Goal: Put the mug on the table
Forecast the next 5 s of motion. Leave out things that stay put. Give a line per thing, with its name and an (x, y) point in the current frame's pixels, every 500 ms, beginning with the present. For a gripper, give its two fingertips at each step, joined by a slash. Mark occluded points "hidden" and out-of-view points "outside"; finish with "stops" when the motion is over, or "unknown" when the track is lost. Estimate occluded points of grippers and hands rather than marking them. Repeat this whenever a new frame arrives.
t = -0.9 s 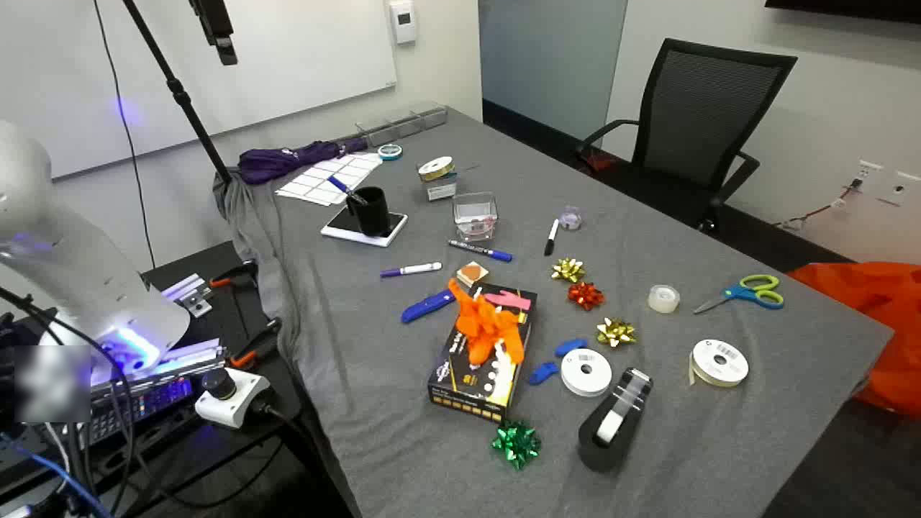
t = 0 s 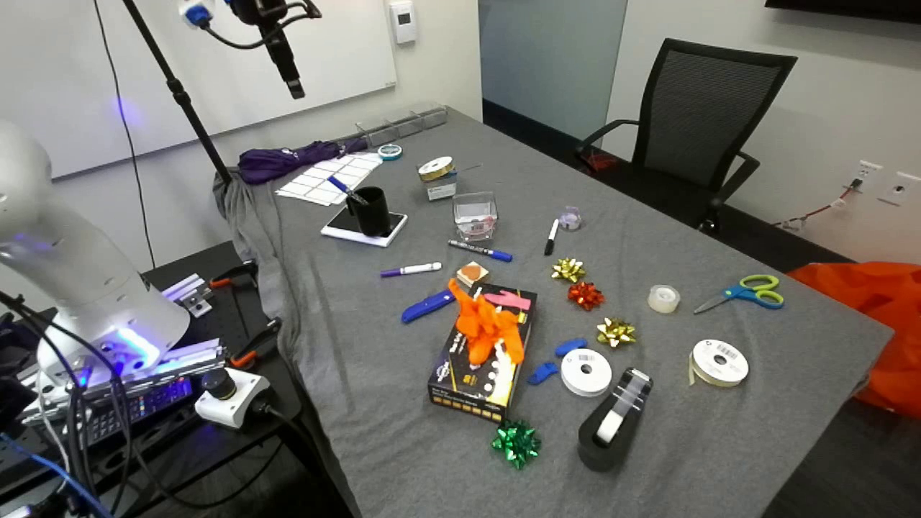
gripper: (300, 94)/(289, 70) (336, 123)/(329, 97) (367, 153)/(365, 129) (357, 180)/(356, 160) (352, 179)/(350, 161) (353, 197)/(351, 178) (360, 203)/(358, 180) (370, 210)/(367, 188) (377, 219)/(375, 202) (379, 219)/(378, 214) (379, 217)/(378, 215)

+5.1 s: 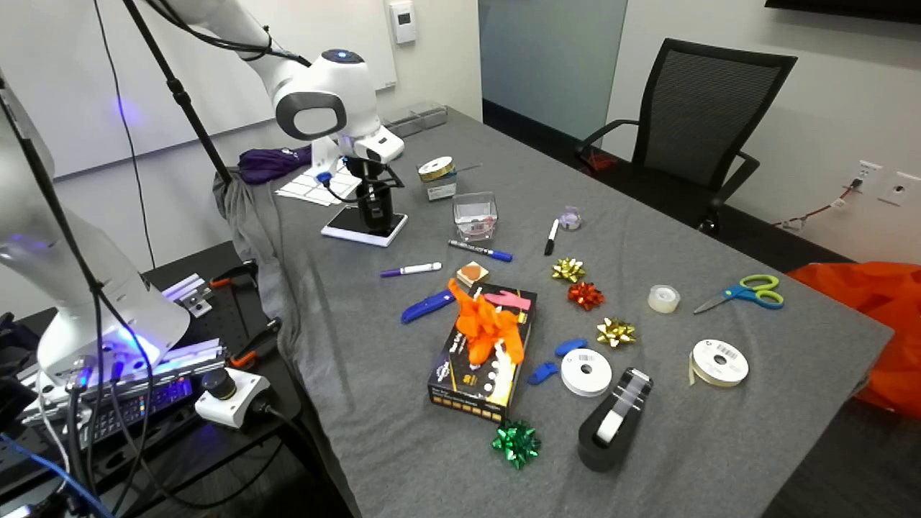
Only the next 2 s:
black mug: (374, 209) (369, 207) (363, 232) (346, 263) (350, 273)
gripper: (378, 215)/(378, 213) (372, 210)/(372, 209) (370, 238)/(370, 236) (356, 270)/(355, 268) (365, 273)/(360, 267)

